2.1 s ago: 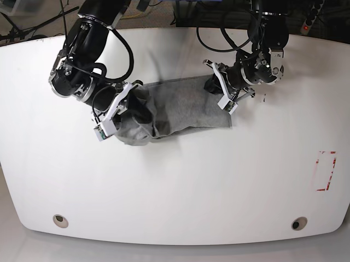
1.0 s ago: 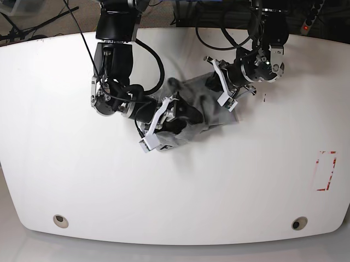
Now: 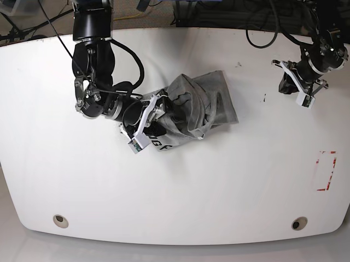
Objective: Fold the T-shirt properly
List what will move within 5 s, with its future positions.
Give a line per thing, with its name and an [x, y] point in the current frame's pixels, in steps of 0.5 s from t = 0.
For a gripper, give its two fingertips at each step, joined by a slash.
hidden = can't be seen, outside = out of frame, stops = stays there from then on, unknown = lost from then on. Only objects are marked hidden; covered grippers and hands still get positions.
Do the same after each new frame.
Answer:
grey T-shirt with black lettering: [189, 110] [189, 109] [190, 108] [188, 109] [185, 112] [194, 112] [215, 109] [227, 108] [229, 107] [218, 108] [210, 109]
robot's left gripper: [284, 96]/[282, 95] [281, 90]/[279, 89] [280, 94]/[278, 93] [226, 104]/[223, 100] [181, 109]/[178, 105] [216, 103]/[213, 100] [257, 122]/[254, 118] [244, 112]/[240, 109] [229, 104]/[226, 101] [252, 99]/[249, 97] [256, 112]/[252, 109]
robot's right gripper: [182, 122]/[165, 132] [225, 109]/[208, 124] [240, 111]/[223, 128] [175, 144]/[161, 151] [155, 156]/[148, 158] [153, 141]/[146, 143] [144, 126]/[137, 130] [182, 132]/[174, 137] [209, 119]/[203, 124] [183, 114]/[177, 118] [171, 109]/[165, 114]

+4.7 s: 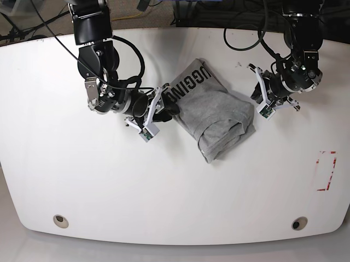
grey T-shirt with black lettering: [211, 109] [209, 109] [217, 108] [227, 106] [227, 108] [245, 111] [301, 111] [337, 97] [343, 99] stops
robot's left gripper: [257, 104]/[254, 102] [249, 111]/[246, 108] [244, 119]/[231, 111] [238, 132]/[219, 123] [226, 126]/[206, 120] [242, 122]/[223, 115] [297, 124]/[282, 112] [345, 110]/[332, 97] [335, 137]/[321, 122] [282, 140]/[262, 129] [270, 89]/[248, 84]
robot's right gripper: [178, 113]/[172, 118] [161, 108]/[155, 113] [179, 92]/[173, 97] [188, 90]/[182, 95] [173, 97]/[166, 102] [166, 100]/[159, 104] [166, 105]/[159, 110] [166, 103]/[159, 109] [162, 102]/[154, 108] [134, 128]/[125, 133] [102, 105]/[94, 107]

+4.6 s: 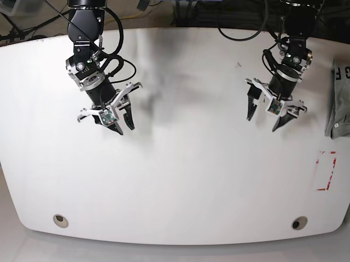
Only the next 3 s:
robot's left gripper: [274, 131]/[254, 121] [270, 75]/[247, 71] [262, 9]/[239, 5] outside outside outside [251, 3]/[235, 1]
robot's right gripper: [128, 128]/[119, 132] [100, 94]/[92, 95] [102, 32]/[94, 34] outside outside [124, 4]/[117, 4] [127, 10]/[121, 9]

